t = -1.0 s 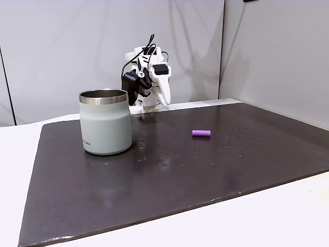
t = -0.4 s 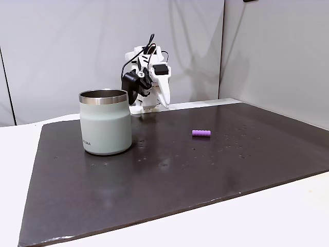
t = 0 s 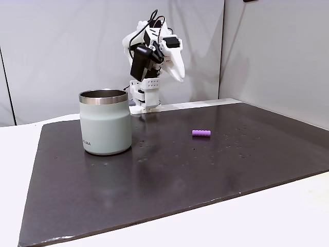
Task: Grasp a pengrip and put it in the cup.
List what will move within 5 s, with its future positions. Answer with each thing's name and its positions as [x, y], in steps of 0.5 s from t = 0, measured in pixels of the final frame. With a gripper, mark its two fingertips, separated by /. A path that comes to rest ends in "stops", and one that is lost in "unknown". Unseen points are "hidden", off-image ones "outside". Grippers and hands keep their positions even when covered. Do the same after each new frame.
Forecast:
purple pen grip: [202, 133] [202, 133] [202, 133] [202, 133] [202, 133] [202, 135] [206, 103] [179, 66] [149, 57] [132, 68] [114, 80]
white robot gripper: [183, 79]/[181, 82] [202, 79]/[200, 81] [212, 98]/[209, 98] [206, 120]/[204, 114] [197, 137]/[198, 131] [198, 140]/[199, 136] [202, 107]/[202, 104] [175, 68]/[175, 67] [145, 58]/[146, 57] [126, 68]/[129, 68] [108, 79]/[113, 78]

